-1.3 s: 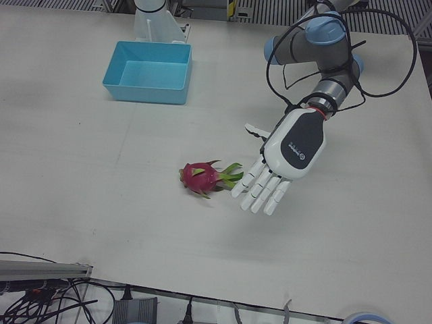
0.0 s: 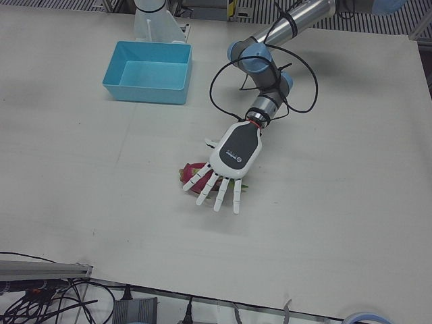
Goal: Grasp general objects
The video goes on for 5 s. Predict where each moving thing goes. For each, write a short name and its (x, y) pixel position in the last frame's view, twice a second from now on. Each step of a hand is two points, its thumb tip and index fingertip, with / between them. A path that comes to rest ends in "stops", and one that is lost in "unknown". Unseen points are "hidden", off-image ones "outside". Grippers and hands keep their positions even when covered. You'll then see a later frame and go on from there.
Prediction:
pink dragon fruit: (208, 179) (208, 179) (208, 179) (208, 179) (208, 179) (208, 179) (195, 161) (181, 143) (167, 124) (164, 102) (162, 79)
white robot hand: (206, 141)/(184, 189) (203, 145)/(182, 192) (200, 149)/(180, 194) (200, 151)/(178, 195) (201, 155)/(184, 194) (202, 159)/(190, 193) (190, 143)/(174, 173) (177, 126)/(157, 151) (164, 108)/(140, 129) (159, 87)/(135, 106) (157, 67)/(131, 83)

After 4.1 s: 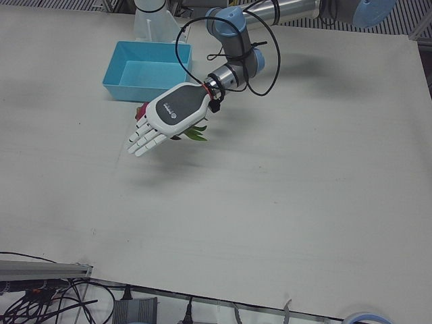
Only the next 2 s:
pink dragon fruit: (165, 122) (163, 99) (162, 77) (160, 58) (163, 55)
white robot hand: (162, 106)/(138, 126) (159, 85)/(134, 103) (156, 64)/(131, 81) (154, 46)/(129, 61) (157, 45)/(131, 58)

